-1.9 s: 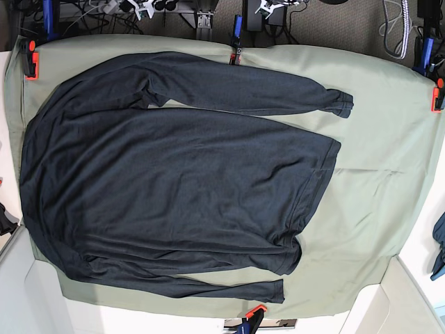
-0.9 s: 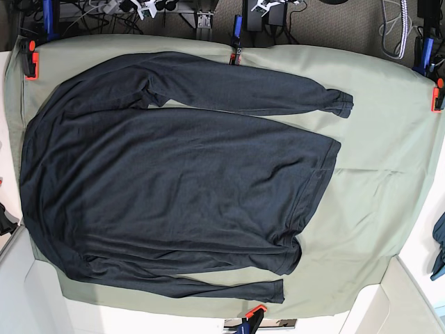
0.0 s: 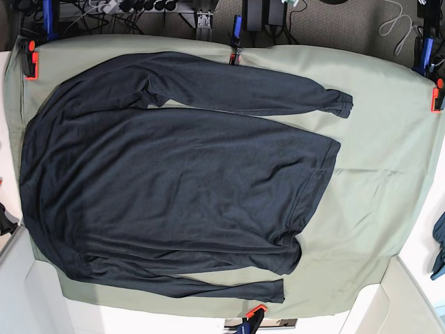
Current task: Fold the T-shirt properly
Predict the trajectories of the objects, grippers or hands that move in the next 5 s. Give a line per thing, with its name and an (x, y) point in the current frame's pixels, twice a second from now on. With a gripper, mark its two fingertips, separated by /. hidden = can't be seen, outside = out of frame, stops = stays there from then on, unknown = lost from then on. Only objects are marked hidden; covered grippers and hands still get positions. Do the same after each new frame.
robot's left gripper: outside (308, 24)/(305, 23) (347, 66)/(325, 56) (362, 71)/(339, 64) (359, 72)/(336, 65) (354, 79)/(333, 73) (353, 96)/(332, 90) (347, 105)/(327, 100) (328, 107)/(308, 101) (318, 107)/(315, 106) (315, 105)/(312, 103)
robot's right gripper: outside (112, 12)/(112, 13) (51, 83)/(27, 80) (47, 102)/(28, 94) (50, 110)/(31, 101) (55, 115)/(35, 107) (59, 114)/(38, 107) (58, 113)/(37, 106) (59, 117)/(39, 109) (51, 113)/(50, 113) (34, 109)/(33, 109)

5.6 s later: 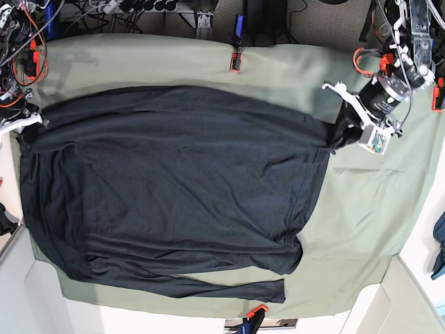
dark long-sleeved T-shirt: (169, 189) (167, 200) (167, 200) (168, 200) (168, 200) (169, 204) (168, 214) (165, 222) stops
robot's left gripper: (329, 141)/(327, 139) (319, 166)/(317, 165) (324, 158)/(305, 148) (328, 141)/(309, 130) (321, 143)/(315, 140) (340, 145)/(339, 143) (336, 189)/(334, 188) (329, 198)/(314, 190) (350, 200)/(338, 197) (317, 168)/(304, 166) (318, 190)/(304, 193)
robot's right gripper: (27, 140)/(26, 140) (37, 154)/(36, 154) (43, 162)/(32, 154) (34, 134)/(22, 127) (39, 152)/(29, 145) (16, 138)/(15, 138) (22, 179)/(21, 178) (43, 188)/(32, 179) (32, 185)/(18, 173) (57, 173)/(44, 159) (63, 191)/(51, 176)

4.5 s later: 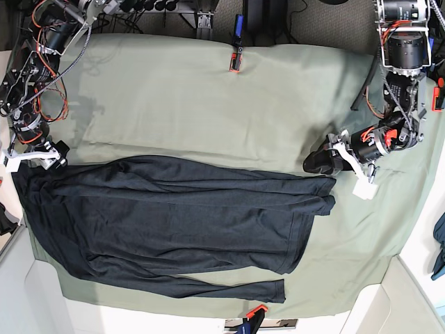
dark long-sleeved T-shirt: (165, 222) (165, 222) (165, 223) (174, 204) (187, 170) (189, 154) stops
robot's left gripper: (317, 168)/(304, 166) (318, 190)/(304, 193) (307, 193)/(305, 193) (348, 180)/(346, 180) (373, 114)/(372, 113) (380, 103)/(368, 97) (401, 145)/(388, 140) (368, 198)/(351, 193) (352, 211)/(335, 212) (328, 218)/(311, 219) (332, 221)/(315, 221)
robot's right gripper: (57, 173)/(44, 159) (63, 191)/(51, 176) (59, 182)/(58, 181) (52, 154)/(51, 153) (54, 101)/(53, 101) (56, 92)/(48, 88) (28, 127)/(15, 121) (38, 193)/(25, 186) (58, 185)/(45, 179) stops

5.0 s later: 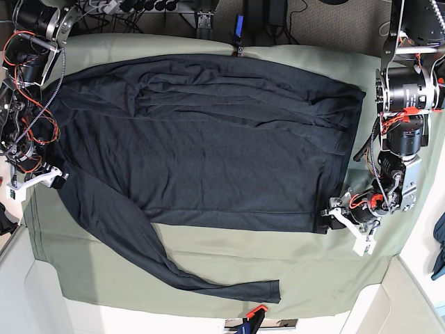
dark long-sleeved T-shirt: (189, 152) (189, 152) (189, 152) (191, 141) (186, 125) (186, 122) (186, 121) (186, 121) (187, 120) stops
robot's left gripper: (332, 221)/(315, 221) (316, 217)/(313, 217) (324, 218)/(322, 218) (348, 205)/(347, 204) (344, 164)/(343, 163) (343, 149)/(335, 141) (342, 150)/(333, 143) (342, 151)/(333, 143) (342, 170)/(333, 162) (340, 173)/(331, 165) (338, 165)/(329, 157)
robot's right gripper: (59, 186)/(46, 180) (65, 188)/(52, 183) (61, 185)/(60, 185) (51, 182)/(50, 182) (27, 147)/(26, 147) (35, 179)/(20, 174) (139, 212)/(120, 215) (128, 213)/(119, 215) (147, 205)/(146, 205) (179, 149)/(164, 156) (204, 225)/(176, 232)

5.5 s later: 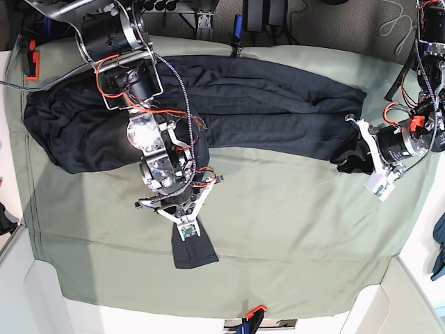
dark long-sleeved T-shirt: (186, 116) (187, 115) (189, 114) (189, 114) (189, 114) (189, 112) (190, 112) (193, 112) (195, 112) (192, 113) (217, 118)
robot's left gripper: (338, 165)/(329, 157) (337, 178)/(322, 164) (303, 187)/(287, 174) (273, 191)/(258, 183) (270, 185)/(269, 184) (310, 144)/(309, 142) (350, 135)/(335, 122) (375, 150)/(360, 144) (356, 129)/(342, 129) (317, 119)/(302, 114) (330, 124)/(327, 124)
robot's right gripper: (185, 213)/(182, 214) (256, 192)/(255, 192) (221, 203)/(193, 214) (109, 187)/(82, 186) (95, 174)/(69, 173) (60, 177)/(35, 175) (57, 171)/(56, 171) (63, 147)/(63, 147) (68, 147)/(68, 147) stops

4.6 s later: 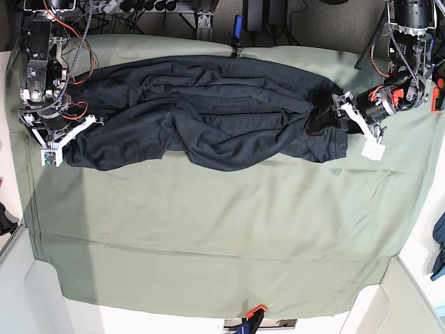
dark long-sleeved T-shirt: (192, 113) (223, 120) (243, 126) (212, 125) (205, 124) (208, 124) (192, 126) (184, 126) (208, 122) stops
robot's left gripper: (311, 117)/(296, 112) (355, 130)/(352, 129) (392, 149)/(388, 148) (269, 125)/(266, 121) (248, 138)/(231, 121) (212, 124)/(198, 104) (306, 187)/(288, 171) (334, 146)/(316, 134) (333, 145)/(315, 133) (333, 145)/(315, 133) (328, 143)/(312, 131)
robot's right gripper: (68, 147)/(68, 147) (68, 148)/(68, 148) (65, 173)/(65, 173) (65, 169)/(65, 169) (86, 153)/(63, 150) (125, 144)/(115, 143) (59, 174)/(58, 174) (167, 179)/(165, 179) (286, 128)/(270, 139) (250, 166)/(227, 178) (187, 161)/(186, 161)

